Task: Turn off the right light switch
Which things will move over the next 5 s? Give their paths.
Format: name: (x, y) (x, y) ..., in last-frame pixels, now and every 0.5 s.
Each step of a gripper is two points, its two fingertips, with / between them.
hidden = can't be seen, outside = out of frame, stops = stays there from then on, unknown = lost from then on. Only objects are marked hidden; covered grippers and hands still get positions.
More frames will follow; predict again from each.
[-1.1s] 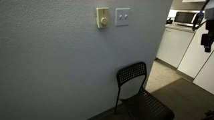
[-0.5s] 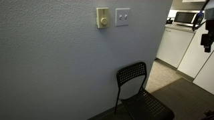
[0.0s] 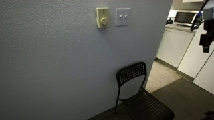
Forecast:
gripper: outside/(207, 52) (206, 44)/(200, 51) (193, 38)/(191, 47) (187, 36)/(187, 44) (171, 32)/(174, 41) (154, 25)/(160, 33) (149, 23)/(156, 31) (144, 22)/(152, 30) (136, 13)/(146, 20) (128, 15)/(138, 22) (126, 15)/(135, 22)

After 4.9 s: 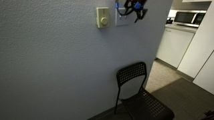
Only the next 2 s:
gripper: (126, 15)/(135, 22) (127, 14)/(134, 23) (128, 22)/(135, 30) (128, 26)/(134, 32) (129, 26)/(136, 32)

